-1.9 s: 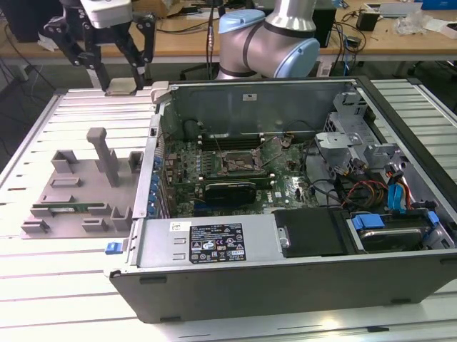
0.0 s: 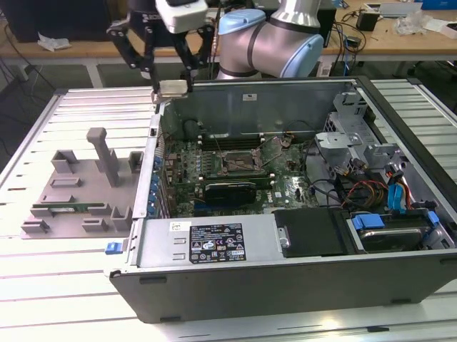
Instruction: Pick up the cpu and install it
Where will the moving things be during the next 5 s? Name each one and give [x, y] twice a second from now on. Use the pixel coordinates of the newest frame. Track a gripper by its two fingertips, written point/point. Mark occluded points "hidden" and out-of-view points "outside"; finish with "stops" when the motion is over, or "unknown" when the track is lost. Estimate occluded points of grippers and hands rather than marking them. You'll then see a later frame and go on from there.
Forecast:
square silver CPU: [173, 88] [186, 93] [200, 97] [214, 101] [227, 106] [234, 110] [236, 115] [238, 120] [240, 125] [240, 129] [239, 132]
gripper: [189, 90]/[160, 90] [207, 95]/[179, 95] [226, 101]/[199, 101] [245, 106]/[218, 107] [247, 108]/[220, 108] [252, 116]/[226, 116] [255, 120]/[229, 121] [254, 126]/[229, 126] [254, 129]/[229, 129] [253, 131]/[229, 132] [252, 133]/[229, 134]

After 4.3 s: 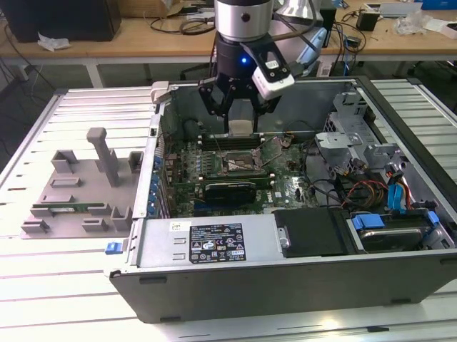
square silver CPU: [241, 128] [240, 131] [239, 134] [238, 137] [238, 140] [237, 143] stops
gripper: [253, 130]/[229, 131] [252, 132]/[229, 133] [251, 135]/[228, 135] [250, 137]/[228, 137] [249, 141]/[228, 142] [248, 146]/[227, 147] stops

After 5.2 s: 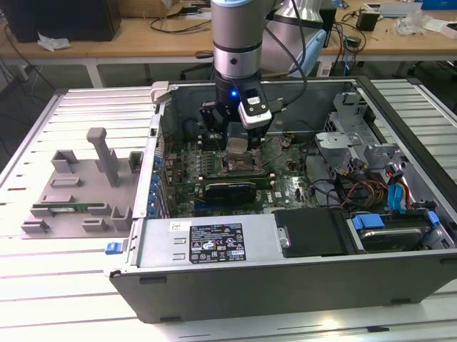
gripper: [248, 149]/[227, 146] [248, 149]/[228, 146] [248, 150]/[228, 146] [248, 151]/[229, 145] [248, 152]/[230, 145] [248, 153]/[231, 144] [247, 154]/[232, 144] [246, 156]/[234, 144] [244, 157]/[235, 144] stops

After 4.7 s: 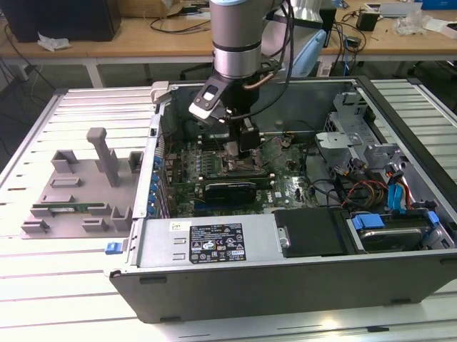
square silver CPU: [236, 149] [236, 151] [238, 154] [240, 156] [240, 156] [240, 157] stops
gripper: [243, 158]/[236, 144] [242, 159]/[237, 145] [241, 163]/[239, 148] [243, 166]/[241, 151] [244, 166]/[241, 152] [243, 168]/[241, 153] stops

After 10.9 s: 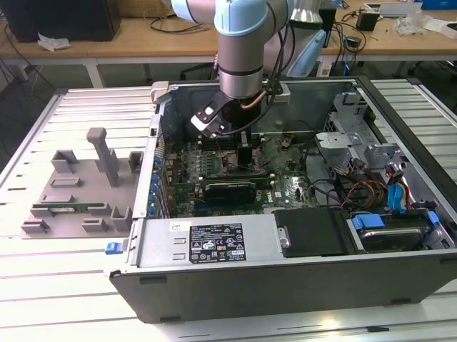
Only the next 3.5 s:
gripper: [243, 170]/[240, 154] [243, 167]/[241, 151] [243, 162]/[241, 151] [242, 159]/[242, 159] [242, 161]/[242, 160] [242, 161]/[242, 161] [242, 161]/[242, 161] [242, 157]/[242, 157]

